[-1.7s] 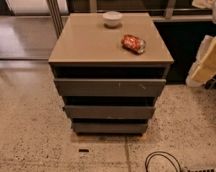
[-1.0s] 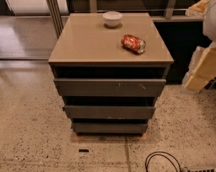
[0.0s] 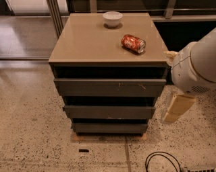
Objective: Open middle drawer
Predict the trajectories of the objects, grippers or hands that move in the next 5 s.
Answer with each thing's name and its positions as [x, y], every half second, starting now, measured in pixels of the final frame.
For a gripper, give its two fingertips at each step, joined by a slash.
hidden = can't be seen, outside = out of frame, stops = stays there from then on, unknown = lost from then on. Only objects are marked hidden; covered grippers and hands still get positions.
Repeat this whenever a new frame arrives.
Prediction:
robot gripper: [165, 53]/[164, 122] [161, 66]/[160, 126] [157, 73]/[155, 130] [151, 78]/[148, 134] [145, 90]/[140, 142] [141, 101]/[135, 149] [139, 105]/[132, 152] [138, 107]/[130, 152] [133, 109]/[125, 153] [130, 111]/[120, 152] [130, 112]/[118, 149]

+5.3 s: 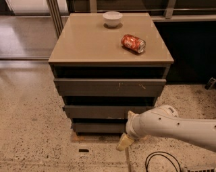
robot gripper: [130, 112]/[118, 149] [128, 111]/[116, 146] [127, 110]/[115, 140] [127, 110]/[115, 140] [130, 109]/[117, 139] [129, 106]/[116, 133] [127, 102]/[115, 128] [129, 105]/[115, 130] [130, 105]/[116, 128] [128, 105]/[116, 128] [127, 105]/[116, 129]

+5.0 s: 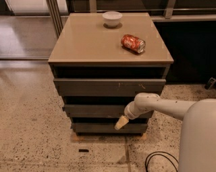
gray drawer: [109, 108] [109, 108] [109, 109] [109, 109] [109, 110] [109, 110] [109, 112] stops
robot gripper: [127, 105]/[116, 129] [127, 105]/[116, 129] [127, 105]/[115, 130] [126, 105]/[116, 131] [126, 106]/[116, 132] [124, 107]/[116, 133] [121, 109]/[116, 136] [121, 109]/[116, 136] [120, 109]/[116, 137] [118, 111]/[118, 141] [117, 112]/[119, 143]

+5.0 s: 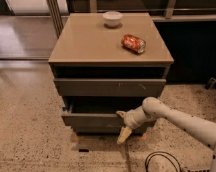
gray drawer: [109, 113] [109, 113] [109, 113] [109, 115] [109, 119] [109, 119] [110, 120] [110, 122] [109, 124] stops
robot gripper: [117, 112]/[119, 143] [116, 111]/[117, 141] [116, 111]/[117, 140] [117, 115]/[118, 144] [120, 122]/[123, 152] [120, 123]/[124, 153] [119, 125]/[127, 158] [123, 130]/[134, 163] [127, 135]/[141, 169] [126, 134]/[140, 168] [123, 130]/[136, 163]

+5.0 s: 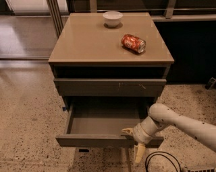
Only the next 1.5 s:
gray drawer: [109, 124] [109, 124] [109, 126] [109, 128]
robot gripper: [123, 130]/[136, 163] [119, 133]/[135, 165] [119, 136]/[135, 169] [121, 140]/[139, 171]

